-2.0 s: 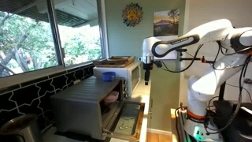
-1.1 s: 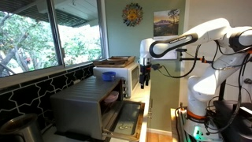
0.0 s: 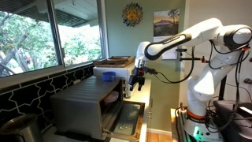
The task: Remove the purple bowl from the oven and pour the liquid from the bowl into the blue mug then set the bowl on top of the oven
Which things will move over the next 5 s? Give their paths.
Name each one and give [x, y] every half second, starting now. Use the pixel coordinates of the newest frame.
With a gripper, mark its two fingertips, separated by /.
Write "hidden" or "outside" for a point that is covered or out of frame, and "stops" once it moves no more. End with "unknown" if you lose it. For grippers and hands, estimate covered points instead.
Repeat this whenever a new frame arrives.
gripper: [139, 91]/[131, 91] [132, 93]/[123, 89] [130, 96]/[121, 90] [128, 99]/[120, 91] [128, 98]/[120, 91] [126, 97]/[118, 89] [125, 98]/[117, 90] [124, 99]/[116, 91] [121, 100]/[114, 92] [119, 101]/[113, 94] [118, 102]/[113, 95]

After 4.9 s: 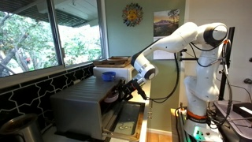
purple bowl: [111, 97] [111, 97] [112, 96] [112, 95] [113, 94] [113, 95] [115, 97] [118, 95] [119, 93] [122, 92] [127, 91]
gripper: [119, 102]/[113, 95] [117, 100]/[112, 95] [115, 99]/[112, 96] [115, 99]/[113, 97] [116, 98]/[114, 96] [116, 98]/[115, 96] [119, 100]/[118, 99] [123, 98]/[122, 97] [124, 97]/[123, 96] [126, 94]/[125, 93] [131, 92]/[130, 91]

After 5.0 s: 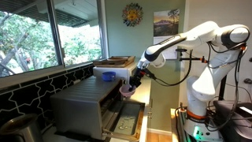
purple bowl: [127, 91] [129, 87] [128, 81] [123, 73] [116, 66] [112, 65] stops
gripper: [131, 92]/[130, 91] [132, 88]/[131, 87] [131, 85]/[130, 85] [127, 75]/[125, 74] [120, 70]/[119, 69] [116, 68]/[114, 67] stops

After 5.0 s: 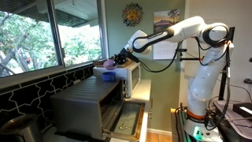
purple bowl: [110, 65] [110, 64] [109, 64] [109, 64] [108, 64] [108, 64] [108, 64] [107, 63] [107, 62] [107, 61] [108, 59]
gripper: [115, 66]/[114, 66] [115, 65]/[113, 65] [114, 65]/[113, 64] [114, 64]/[112, 64] [113, 64]/[112, 64] [113, 64]/[112, 64] [113, 64]/[111, 64] [112, 63]/[111, 63] [111, 62]/[110, 62] [111, 60]/[110, 60] [111, 59]/[110, 59]

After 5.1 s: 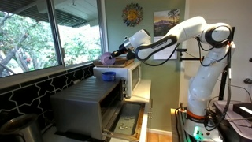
purple bowl: [108, 59] [108, 59] [108, 60] [108, 62] [108, 64] [108, 66] [107, 71] [105, 76] [104, 80] [104, 82] [105, 83]
gripper: [111, 58]/[110, 58] [111, 57]/[110, 58] [111, 58]/[110, 59] [112, 61]/[111, 61] [112, 63]/[111, 62] [114, 69]/[113, 68] [111, 73]/[109, 72] [110, 78]/[108, 77] [112, 81]/[110, 80] [112, 82]/[109, 82] [114, 81]/[105, 79]

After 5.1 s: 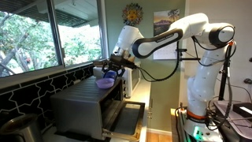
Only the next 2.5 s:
gripper: [114, 80]/[104, 78] [113, 71]/[102, 66] [115, 60]/[106, 56] [118, 55]/[113, 52] [124, 55]/[123, 54] [126, 55]/[127, 55]

